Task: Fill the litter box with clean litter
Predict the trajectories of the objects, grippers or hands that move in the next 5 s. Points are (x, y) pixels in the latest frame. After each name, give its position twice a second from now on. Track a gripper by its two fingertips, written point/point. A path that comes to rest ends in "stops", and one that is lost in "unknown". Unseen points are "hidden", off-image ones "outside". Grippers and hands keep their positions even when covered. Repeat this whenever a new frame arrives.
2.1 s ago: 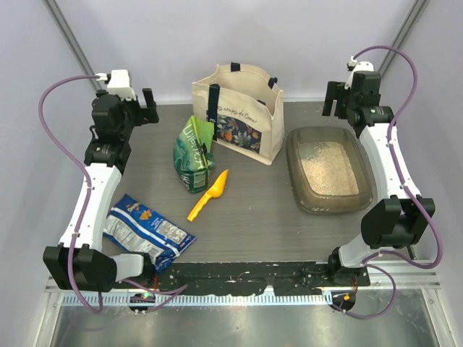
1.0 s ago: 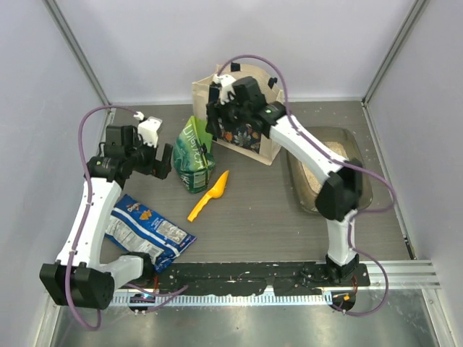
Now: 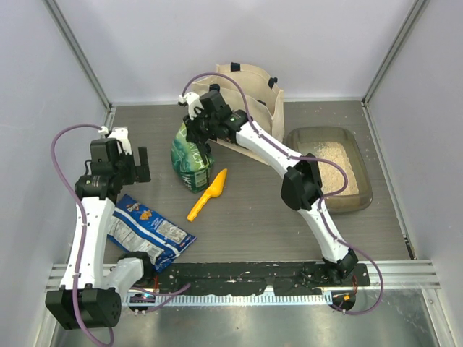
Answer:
green litter bag: (192, 156) (196, 156) (198, 157) (198, 156) (198, 156) (199, 155) stops
yellow plastic scoop: (209, 193) (210, 194) (210, 194) (210, 194) (210, 194) (210, 194) (212, 195) (216, 198) (222, 202) stops
black bag clip: (203, 153) (209, 151) (210, 153) (210, 155) (210, 155) (212, 152) (218, 147) (231, 153) (264, 204) (266, 227) (267, 228)
robot's left gripper: (119, 174)/(147, 171) (132, 175)/(158, 172) (150, 159)/(172, 163) (177, 121)/(189, 130) (169, 138)/(184, 145) (160, 147)/(178, 151) (163, 155)/(180, 156) (164, 155)/(181, 155) (163, 155)/(180, 156) (165, 159)/(182, 159) (167, 149)/(185, 152)
robot's right gripper: (187, 141)/(189, 138) (200, 141)/(201, 140) (196, 133)/(207, 123) (224, 149)/(237, 139) (205, 169)/(218, 159) (204, 166)/(207, 165) (225, 131)/(227, 128) (234, 160)/(235, 157) (272, 216)/(272, 212) (275, 236)/(273, 230) (258, 190)/(261, 175)

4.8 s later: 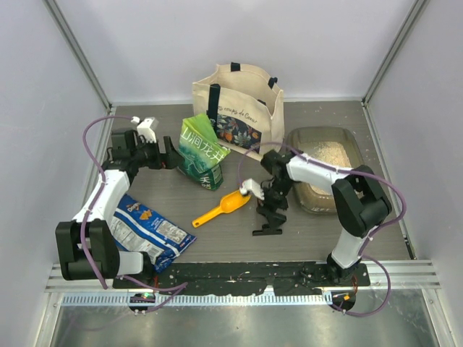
green litter bag: (201, 153) (201, 153) (201, 152) (200, 152) (200, 148) (201, 147) (202, 145) (204, 144) (212, 138) stops
yellow plastic scoop: (224, 206) (223, 202) (218, 199) (218, 199) (223, 202) (224, 203) (221, 201) stops
robot's left gripper: (166, 158)/(184, 159) (169, 130)/(186, 133) (187, 113)/(197, 111) (198, 116)/(198, 116) (194, 109)/(194, 109) (191, 92)/(191, 92) (160, 115)/(171, 115) (171, 154)/(175, 153) (190, 166)/(192, 166) (194, 170)/(205, 169) (187, 124)/(203, 134)
robot's right gripper: (273, 229)/(272, 214) (228, 145)/(239, 135) (221, 151)/(233, 148) (211, 141)/(221, 144) (212, 140)/(223, 142) (209, 135)/(216, 137) (203, 133)/(205, 133) (204, 127)/(204, 127) (205, 124)/(206, 124) (204, 121)/(210, 114) (226, 94)/(239, 89)

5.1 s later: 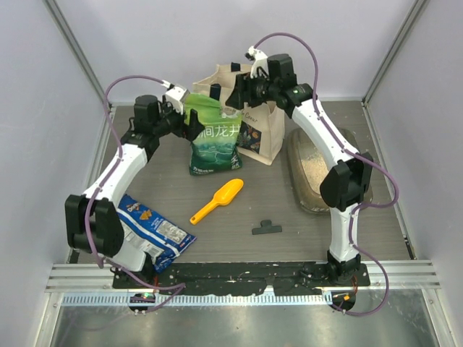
green litter bag: (214, 136) (214, 136) (214, 136) (213, 139) (216, 151) (217, 152) (220, 153) (225, 153) (234, 150) stops
robot's left gripper: (187, 116)/(204, 126) (184, 100)/(201, 110) (189, 103)/(202, 111) (202, 111)/(202, 111) (206, 134)/(206, 134) (206, 135)/(206, 135) (209, 137)/(209, 137) (214, 133)/(214, 133) (220, 128)/(220, 128) stops
robot's right gripper: (227, 104)/(239, 100) (232, 113)/(245, 110) (235, 110)/(250, 110) (234, 112)/(248, 113) (231, 126)/(246, 124) (237, 135)/(248, 132) (242, 148)/(243, 148) (253, 144)/(253, 144) (261, 144)/(261, 144) (257, 138)/(272, 134) (252, 142)/(263, 133)

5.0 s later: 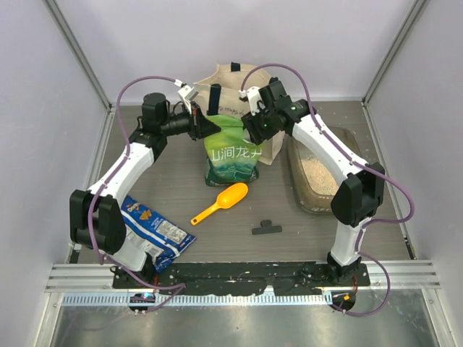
yellow plastic scoop: (223, 202) (223, 202) (222, 202) (221, 201) (221, 201) (221, 201) (221, 201) (223, 202) (224, 205) (222, 194) (214, 126)
robot's left gripper: (220, 127)/(220, 127) (218, 123)/(221, 126) (194, 144)/(205, 169) (203, 200)/(206, 218) (203, 204)/(208, 220) (209, 201)/(216, 219) (220, 187)/(227, 197) (224, 191)/(226, 194) (227, 196)/(229, 199) (229, 199)/(229, 199) (220, 112)/(220, 112)
robot's right gripper: (254, 140)/(265, 132) (263, 138)/(273, 133) (258, 133)/(270, 128) (258, 133)/(271, 127) (259, 131)/(271, 126) (262, 128)/(276, 121) (272, 122)/(287, 115) (273, 122)/(289, 115) (274, 121)/(289, 114) (279, 116)/(296, 109) (289, 87)/(312, 78)

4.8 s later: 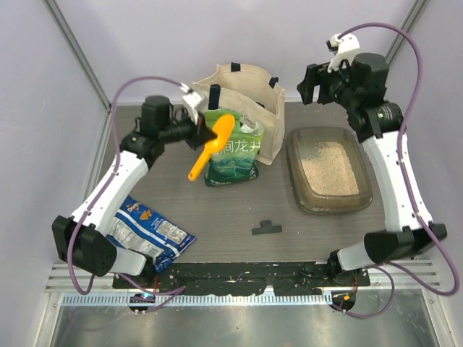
yellow plastic scoop: (214, 144) (211, 95) (203, 84) (208, 96) (219, 127) (221, 135) (221, 136) (227, 135) (230, 135) stops
robot's left gripper: (218, 136)/(219, 136) (205, 81)/(206, 81) (200, 78)/(200, 78) (192, 93)/(206, 93) (179, 113)/(190, 133) (213, 120)/(215, 137) (222, 127)/(222, 127) (219, 125)/(219, 125) (224, 135)/(224, 136) (227, 133)/(227, 133) (228, 133)/(228, 133)
robot's right gripper: (298, 87)/(321, 80) (238, 114)/(254, 100) (210, 127)/(223, 113) (217, 128)/(221, 123) (249, 156)/(251, 150) (248, 160)/(250, 154) (248, 159)/(251, 153) (261, 106)/(273, 100) (251, 110)/(259, 106) (244, 120)/(250, 117) (243, 123)/(247, 121)

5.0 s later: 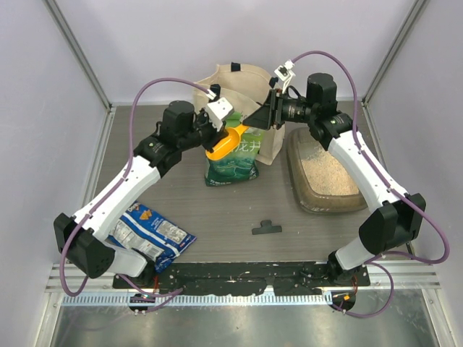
green litter bag: (231, 147) (231, 147) (231, 147) (232, 148) (233, 152) (233, 154) (233, 156) (234, 158) (234, 158) (234, 159) (234, 155)
yellow plastic scoop: (231, 135) (242, 128) (268, 102) (270, 105) (267, 113) (264, 123) (262, 131) (258, 134) (256, 135) (255, 135) (251, 135)
robot's left gripper: (228, 133)/(228, 133) (219, 120)/(232, 134) (202, 92)/(214, 108) (222, 118)/(226, 127) (227, 132)/(227, 132) (228, 128)/(228, 128) (229, 137)/(229, 137) (232, 137)/(232, 137) (228, 132)/(236, 144) (236, 136)/(236, 136) (235, 125)/(235, 125)
robot's right gripper: (243, 123)/(247, 121) (252, 116)/(254, 115) (277, 91)/(281, 90) (277, 97)/(281, 96) (273, 98)/(278, 96) (266, 115)/(270, 112) (261, 130)/(266, 127) (261, 127)/(267, 126) (255, 132)/(260, 130) stops

